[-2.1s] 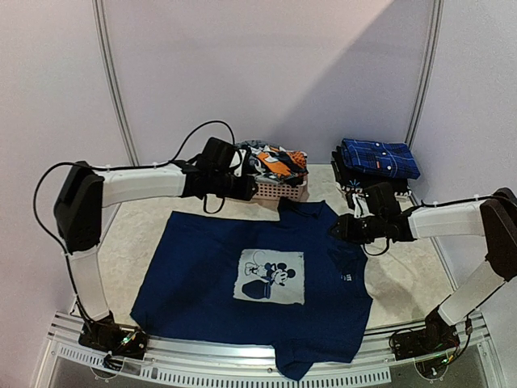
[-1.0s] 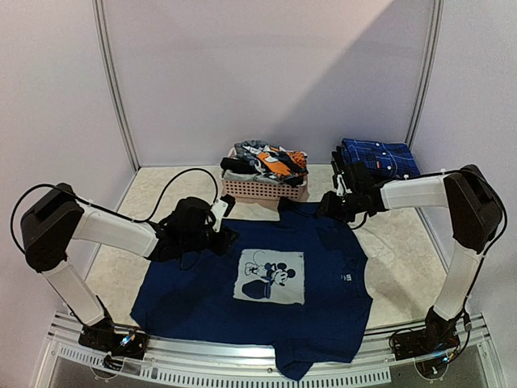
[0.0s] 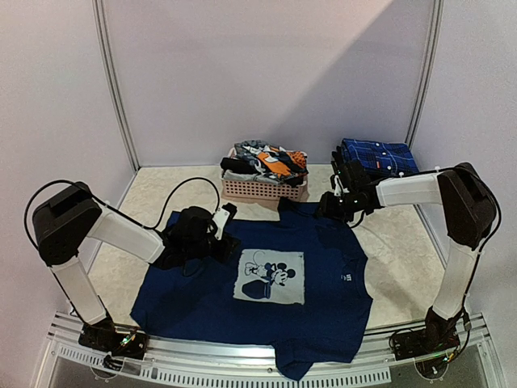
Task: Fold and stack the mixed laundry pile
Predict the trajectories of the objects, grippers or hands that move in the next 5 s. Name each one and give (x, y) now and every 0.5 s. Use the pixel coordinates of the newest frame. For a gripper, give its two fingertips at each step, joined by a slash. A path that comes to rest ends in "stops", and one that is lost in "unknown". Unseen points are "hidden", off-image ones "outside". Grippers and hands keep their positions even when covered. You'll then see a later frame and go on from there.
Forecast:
robot's left gripper: (231, 237)/(240, 242) (232, 237)/(241, 242) (232, 239)/(240, 245) (232, 242)/(240, 247) (232, 242)/(240, 247) (231, 242)/(240, 247) (230, 239)/(238, 244) (220, 240)/(229, 244) (203, 247)/(212, 250) (196, 265)/(204, 267) (195, 265)/(204, 267)
robot's right gripper: (315, 212)/(326, 215) (312, 213)/(323, 216) (311, 212)/(318, 214) (315, 207)/(315, 207) (315, 196)/(315, 196) (318, 192)/(318, 192) (314, 188)/(319, 190) (322, 187)/(338, 192) (314, 236)/(332, 237) (312, 257)/(326, 257) (314, 256)/(326, 257)

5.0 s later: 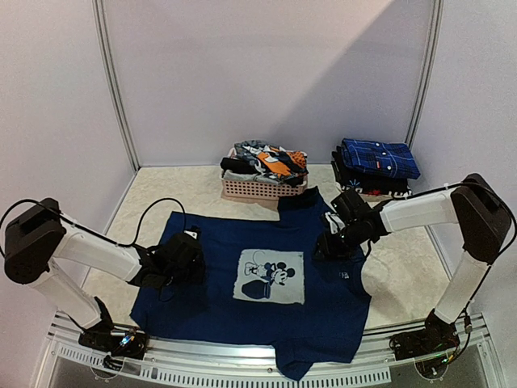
navy Mickey Mouse T-shirt: (263, 282) (267, 272) (271, 262) stops
robot's left gripper: (195, 265)/(204, 267) (205, 253)/(213, 255) (210, 243)/(218, 243) (206, 245)/(214, 246) (186, 250)/(196, 251) (159, 268)/(170, 269) (157, 289)/(171, 292) (162, 293)/(175, 296) (166, 290)/(177, 293) (166, 289)/(166, 289) (166, 284)/(166, 284)
robot's right gripper: (314, 256)/(326, 257) (313, 237)/(325, 238) (318, 219)/(328, 222) (319, 217)/(330, 220) (323, 220)/(338, 223) (332, 221)/(348, 224) (336, 229)/(353, 233) (338, 228)/(354, 232) (338, 229)/(354, 233) (342, 235)/(360, 239) (345, 255)/(364, 260)

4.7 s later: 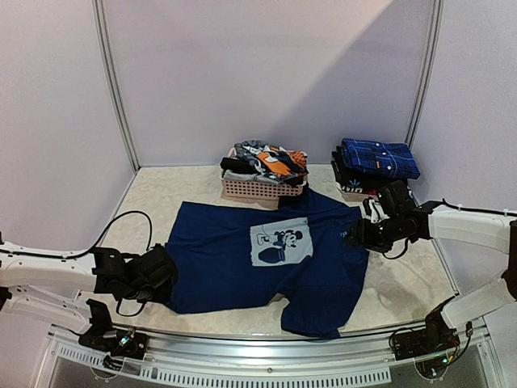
robot's left gripper: (164, 290)/(164, 290) (166, 283)/(166, 283) (168, 279)/(168, 279) (169, 279)/(169, 279) (166, 280)/(166, 280) (164, 279)/(164, 279) (156, 276)/(156, 276) (152, 286)/(168, 287) (169, 290)/(181, 293) (172, 297)/(179, 299) (173, 302)/(176, 303)
robot's right gripper: (344, 241)/(362, 245) (346, 267)/(366, 271) (344, 291)/(364, 294) (339, 307)/(358, 308) (344, 300)/(362, 300) (348, 292)/(356, 292) (361, 283)/(362, 283) (372, 280)/(372, 280) stops

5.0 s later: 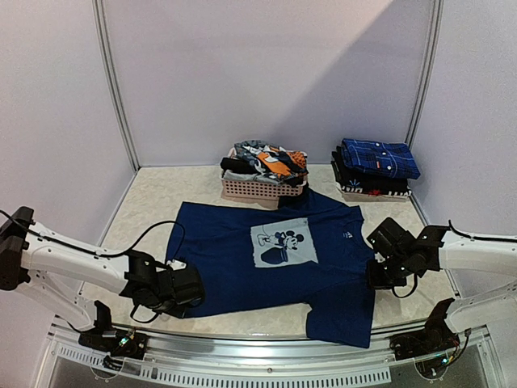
navy Mickey Mouse T-shirt: (276, 262) (277, 261) (279, 258) (280, 252) (281, 247) (282, 243) stops
robot's left gripper: (174, 302)/(175, 303) (167, 297)/(167, 297) (160, 289)/(160, 289) (157, 275)/(157, 276) (159, 262)/(159, 263) (165, 250)/(166, 250) (170, 248)/(171, 248) (152, 241)/(177, 245) (149, 268)/(170, 270) (159, 270)/(177, 270) (170, 275)/(178, 275)
robot's right gripper: (370, 282)/(371, 282) (372, 279)/(372, 279) (373, 269)/(373, 269) (366, 252)/(367, 252) (361, 237)/(361, 237) (364, 236)/(364, 236) (363, 239)/(364, 239) (363, 242)/(381, 245) (367, 246)/(382, 252) (367, 249)/(374, 253) (370, 249)/(371, 250)

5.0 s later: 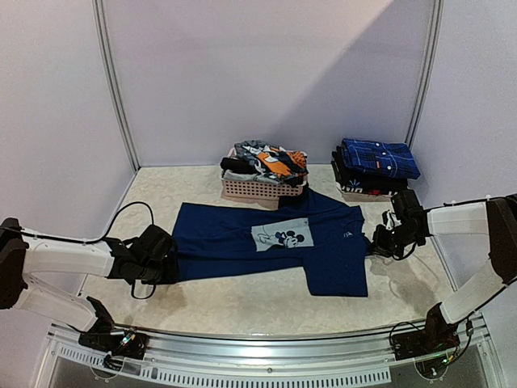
navy Mickey Mouse T-shirt: (283, 242) (286, 246) (292, 254) (294, 257) (295, 260) stops
robot's left gripper: (172, 275)/(177, 275) (174, 275)/(175, 275) (167, 277)/(168, 277) (165, 282)/(166, 282) (152, 281)/(174, 281) (192, 252)/(214, 259) (285, 270)/(299, 286) (345, 283)/(352, 301) (359, 311)/(361, 327) (360, 311)/(362, 325) (363, 311)/(364, 314)
robot's right gripper: (370, 250)/(371, 250) (380, 259)/(381, 259) (395, 277)/(396, 277) (399, 287)/(400, 287) (399, 278)/(413, 291) (402, 264)/(419, 281) (407, 236)/(425, 253) (412, 225)/(431, 239) (412, 222)/(432, 236) stops

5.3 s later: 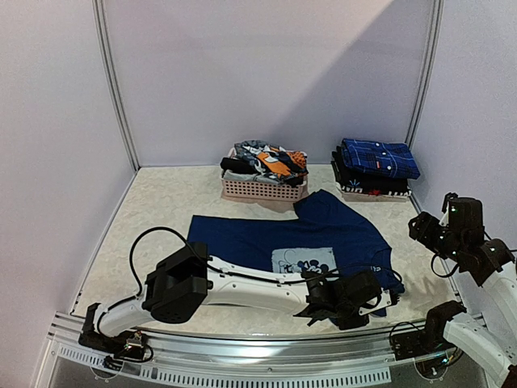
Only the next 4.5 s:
robot's left gripper: (364, 310)/(364, 310) (361, 312)/(361, 313) (369, 294)/(370, 295) (358, 271)/(358, 271) (347, 225)/(347, 225) (343, 228)/(344, 229) (332, 216)/(336, 219) (307, 214)/(319, 222) (249, 225)/(267, 235) (198, 266)/(216, 274)
robot's right gripper: (410, 222)/(430, 235) (411, 222)/(431, 235) (416, 220)/(435, 234) (416, 221)/(435, 235) (415, 222)/(435, 236) (414, 222)/(434, 236) (409, 223)/(429, 235) (393, 227)/(413, 237) (384, 254)/(402, 262) (387, 263)/(403, 273)

